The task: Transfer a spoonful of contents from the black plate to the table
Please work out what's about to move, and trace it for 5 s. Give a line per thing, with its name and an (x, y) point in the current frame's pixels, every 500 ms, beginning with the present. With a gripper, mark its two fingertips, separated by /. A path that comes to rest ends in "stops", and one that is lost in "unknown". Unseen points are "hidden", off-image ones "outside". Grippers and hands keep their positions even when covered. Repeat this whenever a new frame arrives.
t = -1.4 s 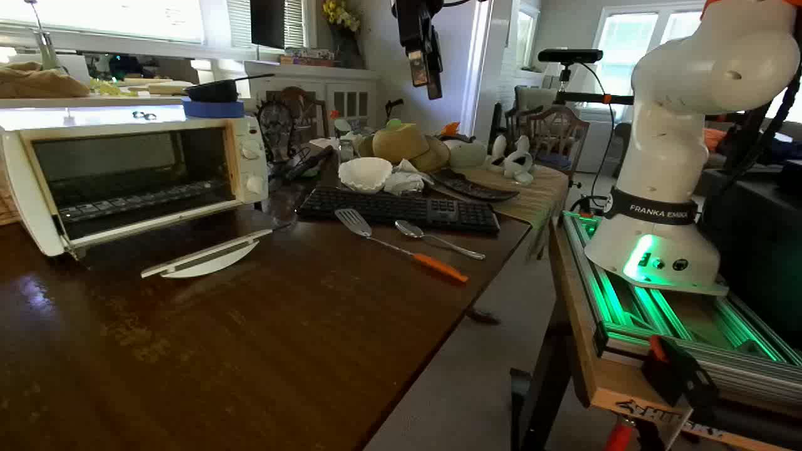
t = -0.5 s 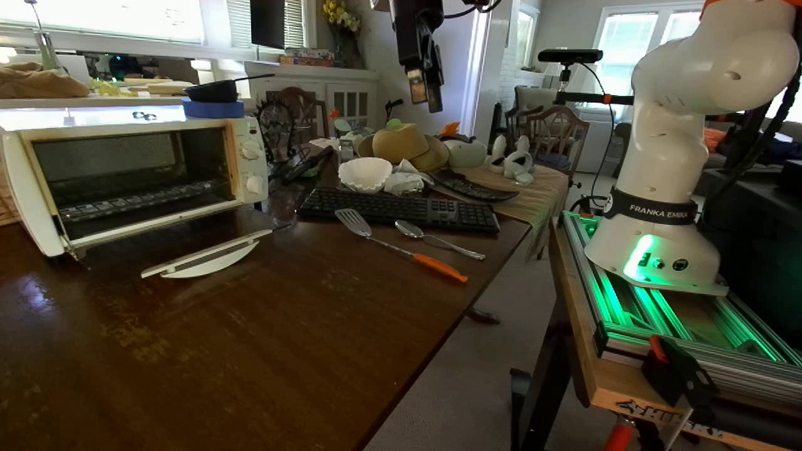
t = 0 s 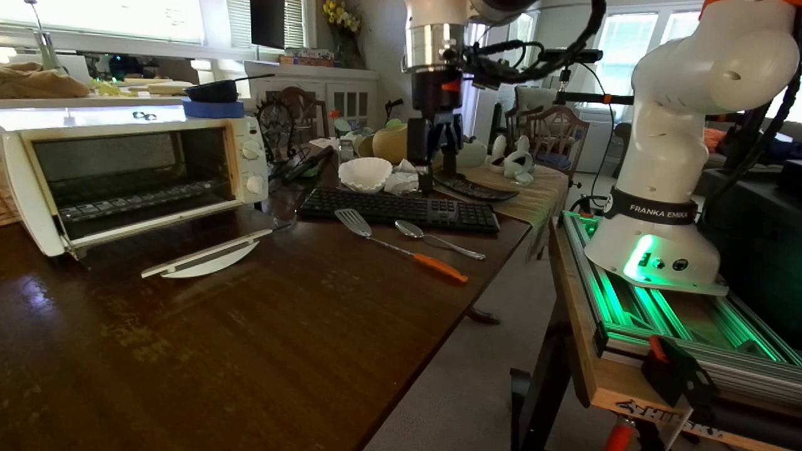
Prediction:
gripper: (447, 176)/(426, 188) (443, 181)/(421, 197) (441, 180)/(418, 196) (434, 196)/(412, 212) (442, 213)/(420, 231) (434, 220)/(410, 233) (435, 227)/(412, 241) (432, 235)/(419, 245) (429, 237)/(418, 246) (423, 242)/(419, 244) (422, 243)/(420, 244)

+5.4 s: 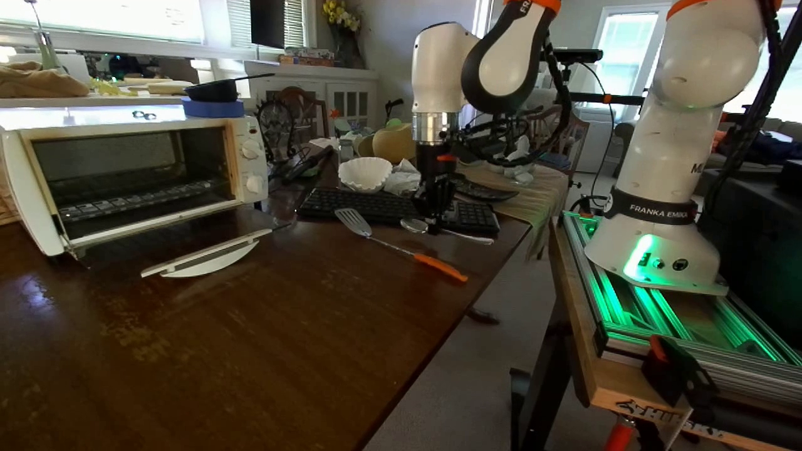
silver metal spoon: (445, 232) (477, 186) (524, 156) (545, 154) (538, 162) (528, 171) (525, 172) (521, 173) (518, 177) stops
gripper: (435, 233)/(433, 234) (459, 184)/(457, 184) (523, 160)/(523, 160) (546, 159)/(546, 158) (535, 167)/(535, 167) (523, 179)/(523, 179) (515, 185)/(515, 185) (517, 180)/(517, 179) (517, 184)/(517, 184) (513, 187)/(513, 186) (509, 187)/(509, 186)

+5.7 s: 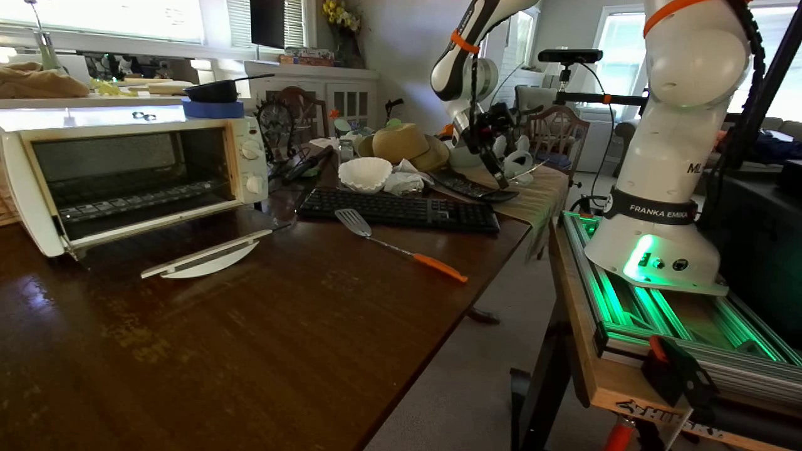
gripper: (507, 187)/(506, 186) (504, 188)/(504, 187) (501, 189)/(500, 189) (496, 191)/(495, 191) (492, 192)/(491, 192) (489, 192)/(488, 191) (487, 192)/(487, 191) (489, 191)/(488, 190) (495, 190)/(494, 189) (494, 188)/(494, 187) (492, 183)/(492, 182)

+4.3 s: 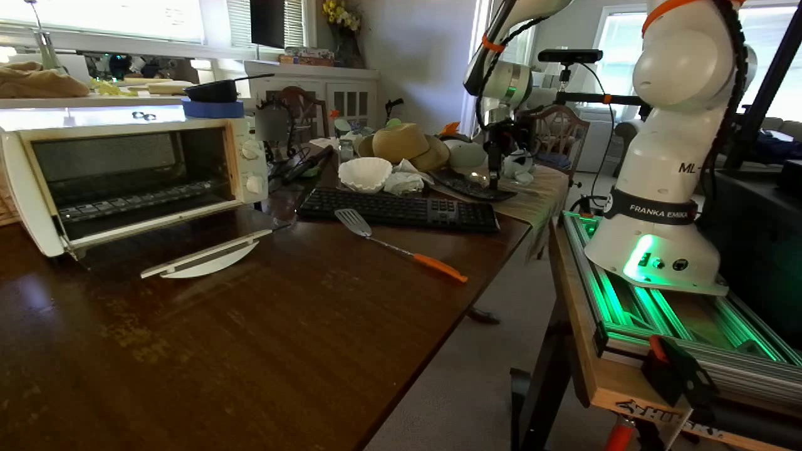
silver metal spoon: (504, 184) (502, 179) (490, 173) (461, 170) (439, 179) (433, 190) (433, 200) (432, 201) (432, 192) (440, 180) (453, 165)
gripper: (495, 189)/(495, 188) (493, 186)/(493, 184) (486, 179)/(486, 178) (455, 171)/(454, 169) (428, 178)/(427, 176) (425, 193)/(424, 191) (421, 200)/(420, 199) (424, 208)/(422, 207) (422, 194)/(421, 193) (433, 183)/(432, 181) (449, 164)/(448, 163)

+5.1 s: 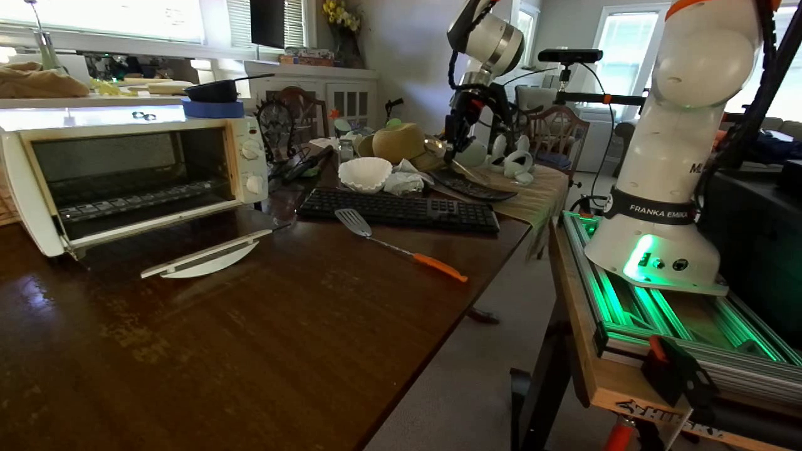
silver metal spoon: (455, 163) (460, 165) (465, 167) (476, 168) (487, 170) (492, 175) (492, 179) (489, 184) stops
gripper: (449, 163)/(449, 162) (443, 165)/(442, 164) (459, 167)/(458, 166) (474, 164)/(473, 163) (482, 169)/(481, 168) (488, 174)/(487, 172) (488, 177)/(487, 177) (488, 181)/(482, 175) (487, 168)/(478, 158) (477, 155)/(465, 149) (484, 119)/(469, 124)

